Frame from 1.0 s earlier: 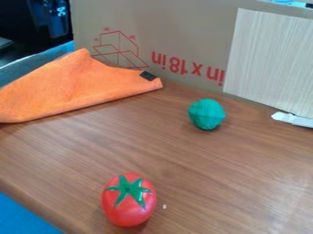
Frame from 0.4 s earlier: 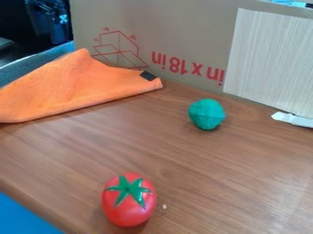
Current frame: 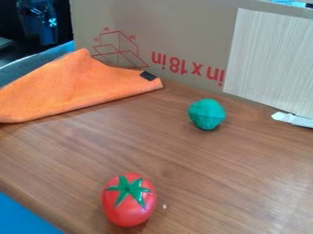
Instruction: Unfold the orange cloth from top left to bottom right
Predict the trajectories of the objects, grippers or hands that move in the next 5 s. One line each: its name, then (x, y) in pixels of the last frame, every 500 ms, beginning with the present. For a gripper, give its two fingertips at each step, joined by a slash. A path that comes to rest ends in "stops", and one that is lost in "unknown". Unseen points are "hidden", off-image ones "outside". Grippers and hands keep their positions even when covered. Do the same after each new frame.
black robot gripper: (50, 44)/(32, 37) (40, 46)/(22, 40) (36, 49)/(19, 42) (38, 54)/(21, 46) (38, 57)/(21, 49) (52, 65)/(34, 57) (56, 70)/(39, 62) (59, 74)/(44, 67) (58, 73)/(47, 69) (58, 73)/(49, 69) (59, 55)/(50, 55)

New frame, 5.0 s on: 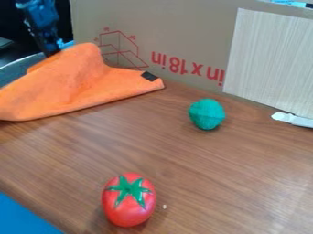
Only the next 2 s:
orange cloth: (71, 85) (69, 81) (69, 88) (72, 101) (78, 111)
black robot gripper: (59, 55)/(50, 55) (57, 45)/(49, 45) (60, 59)/(52, 58) (63, 91)/(57, 89) (58, 130)/(57, 125)

